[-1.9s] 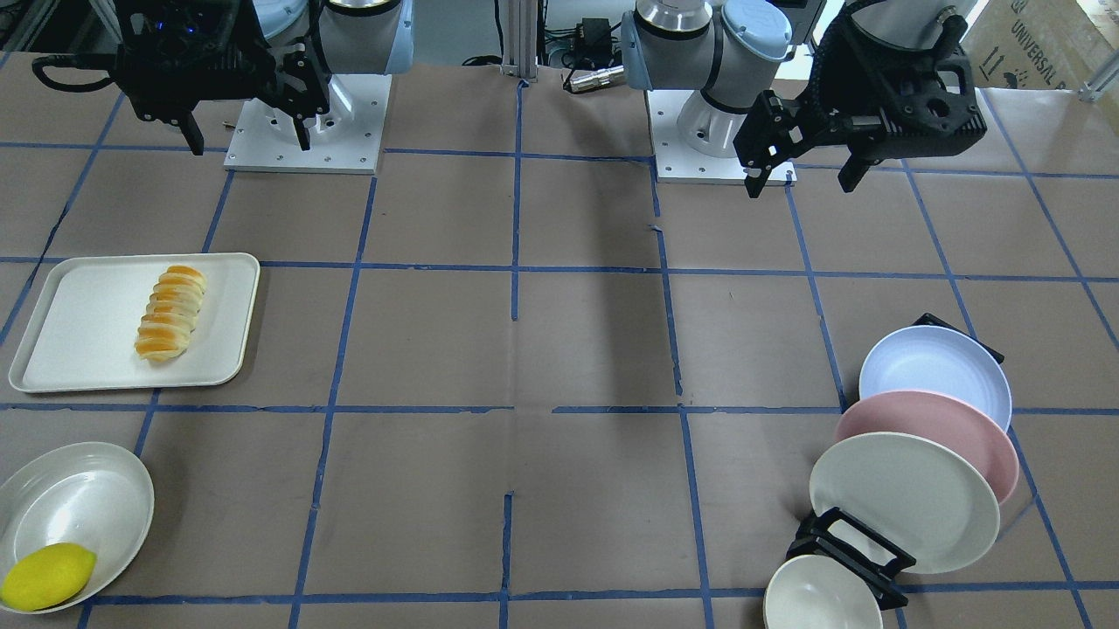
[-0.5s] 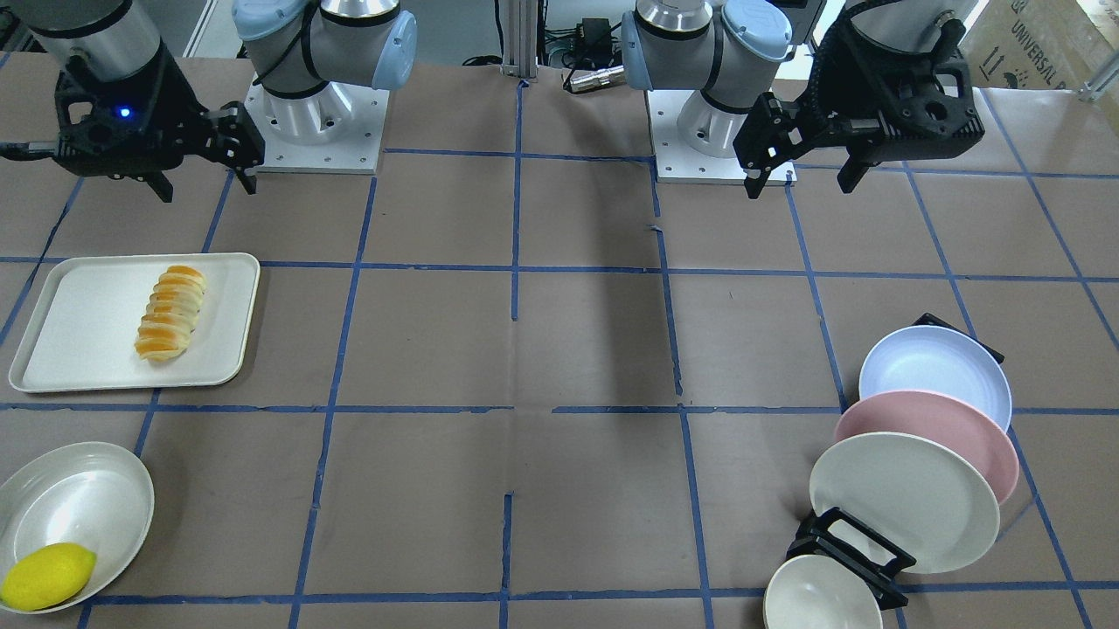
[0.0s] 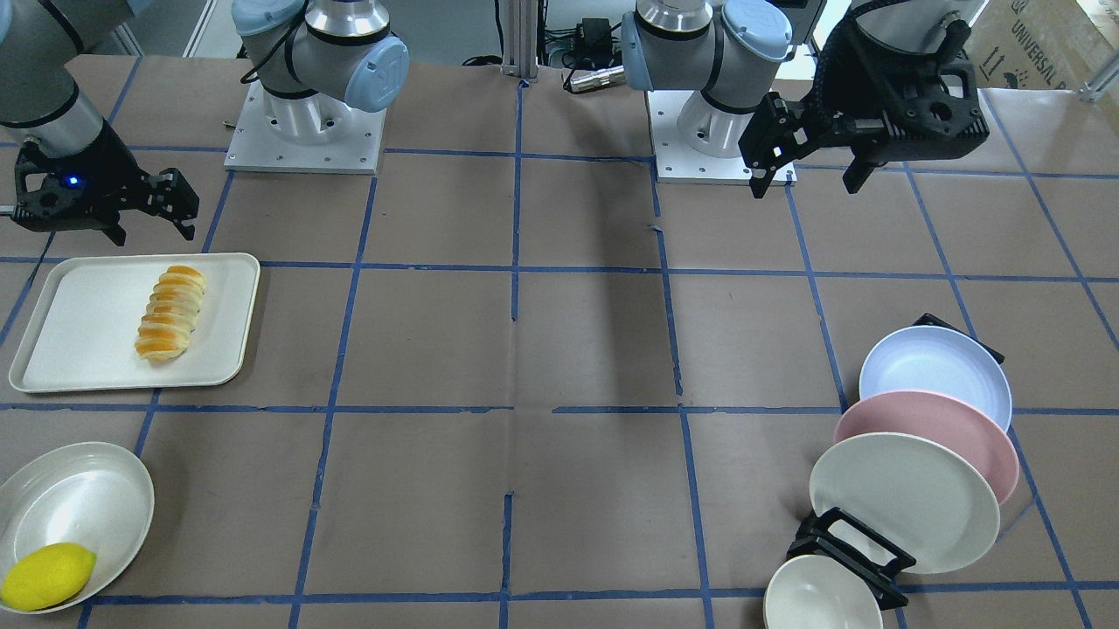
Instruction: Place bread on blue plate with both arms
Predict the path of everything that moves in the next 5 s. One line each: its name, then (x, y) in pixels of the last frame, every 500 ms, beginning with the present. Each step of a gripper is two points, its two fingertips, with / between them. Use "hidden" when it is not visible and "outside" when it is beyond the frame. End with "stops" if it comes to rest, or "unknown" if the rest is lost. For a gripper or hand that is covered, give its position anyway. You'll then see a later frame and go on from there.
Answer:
striped bread loaf: (170, 313) (170, 313) (170, 313) (170, 313) (170, 313) (170, 313) (170, 312) (174, 310) (175, 285) (176, 246) (196, 224)
light blue plate: (935, 384) (935, 384) (935, 384) (935, 384) (935, 384) (935, 384) (937, 385) (941, 387) (954, 369) (972, 338) (889, 329)
robot's left gripper: (845, 188)/(760, 192) (925, 203)/(843, 207) (1027, 247)/(956, 251) (1084, 297)/(1024, 292) (1074, 361)/(1022, 353) (1041, 398)/(997, 390) (1004, 404)/(979, 399) (998, 403)/(996, 403) (1024, 388)/(1022, 387) (1043, 334)/(1041, 333) (982, 284)/(980, 283)
robot's right gripper: (190, 236)/(126, 241) (182, 253)/(125, 253) (180, 293)/(125, 293) (191, 316)/(139, 318) (193, 311)/(140, 313) (197, 303)/(144, 305) (196, 306)/(150, 309) (180, 308)/(170, 309) (173, 286)/(168, 287) (179, 232)/(173, 232) (207, 199)/(201, 199)

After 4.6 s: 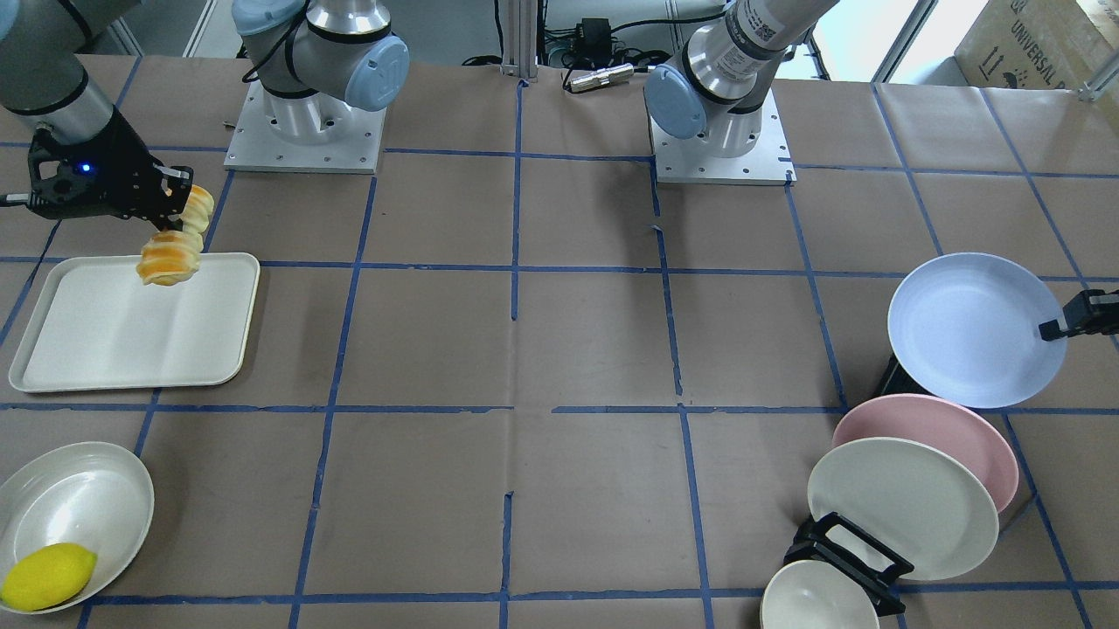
striped bread loaf: (177, 236) (203, 220) (229, 204) (250, 192) (256, 193) (264, 194) (282, 194) (358, 243) (414, 286) (457, 325) (500, 365)
light blue plate: (977, 330) (856, 329) (735, 328) (631, 335) (575, 367) (523, 397) stops
robot's left gripper: (1040, 316)/(1037, 316) (950, 281)/(947, 281) (811, 309)/(807, 308) (691, 354)/(688, 353) (605, 397)/(602, 396) (601, 408)/(584, 401) (751, 365)/(684, 351) (848, 262)/(771, 256) (826, 238)/(743, 232) (834, 232)/(750, 227) (847, 210)/(760, 205)
robot's right gripper: (184, 218)/(178, 219) (211, 196)/(204, 196) (228, 186)/(222, 186) (256, 183)/(250, 183) (265, 185)/(258, 185) (268, 186)/(261, 186) (285, 188)/(279, 188) (354, 220)/(348, 221) (422, 295)/(416, 296) (483, 352)/(477, 352) (508, 359)/(503, 360)

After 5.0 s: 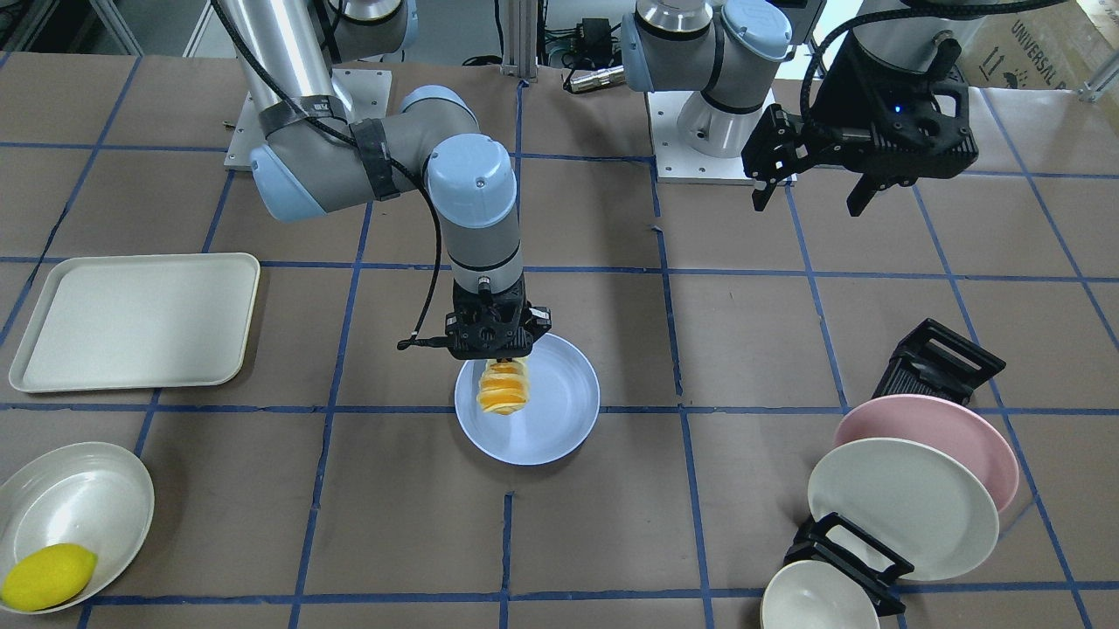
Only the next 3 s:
striped bread loaf: (504, 369) (518, 373) (532, 377) stops
robot's right gripper: (508, 359)/(503, 360) (530, 366)/(509, 367) (548, 369)/(484, 371) (543, 387)/(473, 389) (488, 374)/(412, 375) (369, 276)/(282, 274) (349, 157)/(257, 155)

